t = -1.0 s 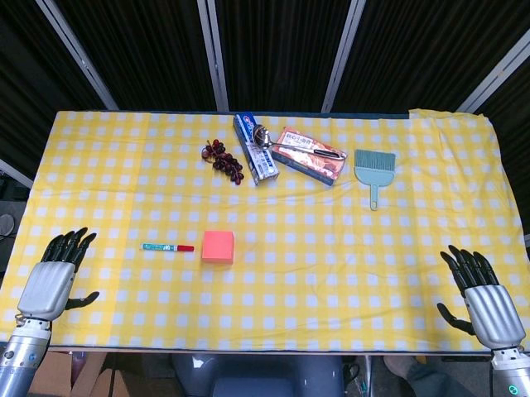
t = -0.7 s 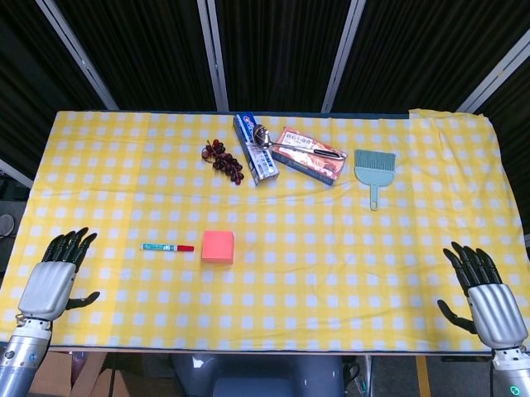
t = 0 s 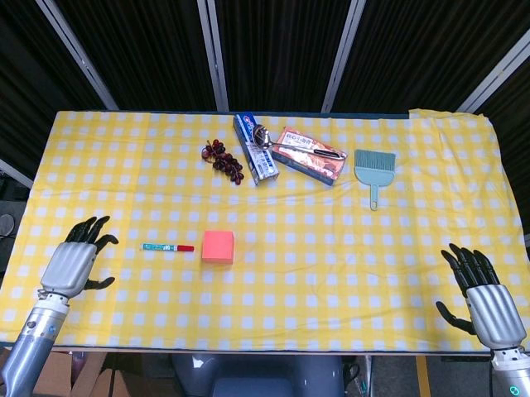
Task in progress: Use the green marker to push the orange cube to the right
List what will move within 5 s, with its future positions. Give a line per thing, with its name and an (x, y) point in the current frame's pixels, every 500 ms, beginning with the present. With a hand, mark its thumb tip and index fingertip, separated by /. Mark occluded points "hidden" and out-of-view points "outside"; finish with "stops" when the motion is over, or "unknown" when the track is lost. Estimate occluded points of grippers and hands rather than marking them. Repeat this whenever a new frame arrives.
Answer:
green marker with red cap: (167, 247) (167, 247) (167, 247) (167, 247) (166, 248) (179, 246) (203, 247) (227, 252) (246, 256) (262, 258) (271, 256)
orange cube: (218, 247) (218, 247) (218, 247) (218, 247) (218, 247) (218, 247) (243, 250) (267, 256) (286, 260) (302, 262) (311, 262)
left robot hand: (113, 279)/(117, 242) (142, 252)/(146, 232) (154, 254)/(156, 240) (159, 251)/(160, 243) (159, 251)/(160, 244) (172, 250)/(172, 242) (195, 250)/(196, 243) (218, 254)/(219, 246) (236, 257)/(238, 250) (252, 258)/(254, 251) (261, 257)/(263, 251)

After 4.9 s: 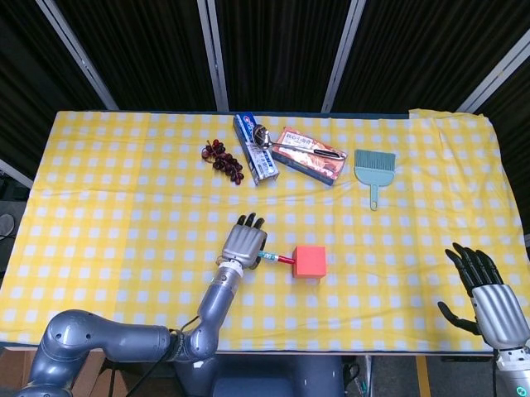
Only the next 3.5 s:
green marker with red cap: (269, 256) (277, 256) (292, 261) (304, 264) (308, 265) (288, 258) (213, 245) (169, 251)
orange cube: (309, 262) (317, 263) (332, 268) (343, 271) (349, 273) stops
left robot hand: (259, 257)/(262, 251) (267, 258)/(269, 251) (282, 262)/(284, 254) (294, 264)/(296, 257) (298, 266)/(300, 259) (279, 260)/(281, 252) (203, 247)/(204, 240) (150, 261)/(152, 230)

